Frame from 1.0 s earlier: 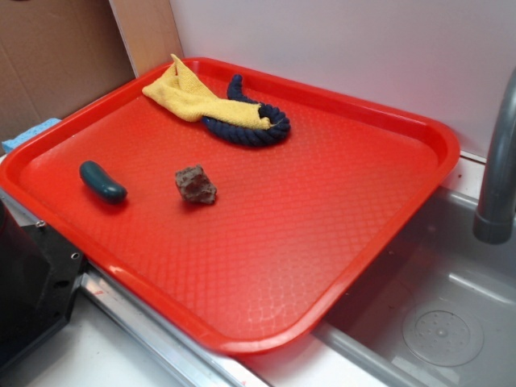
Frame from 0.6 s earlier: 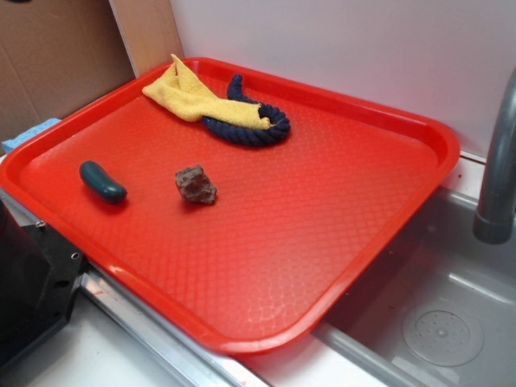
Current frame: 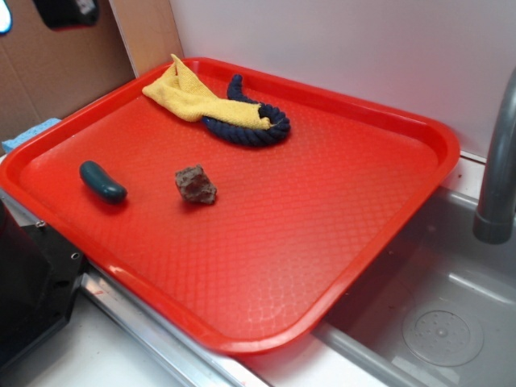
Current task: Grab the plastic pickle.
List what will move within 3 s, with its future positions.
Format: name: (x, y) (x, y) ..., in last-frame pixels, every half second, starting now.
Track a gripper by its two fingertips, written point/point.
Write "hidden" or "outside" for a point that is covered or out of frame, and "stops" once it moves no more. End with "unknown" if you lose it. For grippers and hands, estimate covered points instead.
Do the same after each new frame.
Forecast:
dark green plastic pickle: (102, 182) (102, 182) (102, 182) (105, 182) (108, 181) (109, 134) (110, 56)
robot's right gripper: (4, 33)/(74, 26) (29, 93)/(98, 67) (52, 156)/(109, 125) (82, 192)/(137, 164) (99, 194)/(136, 175) (96, 156)/(134, 143) (114, 71)/(153, 67)

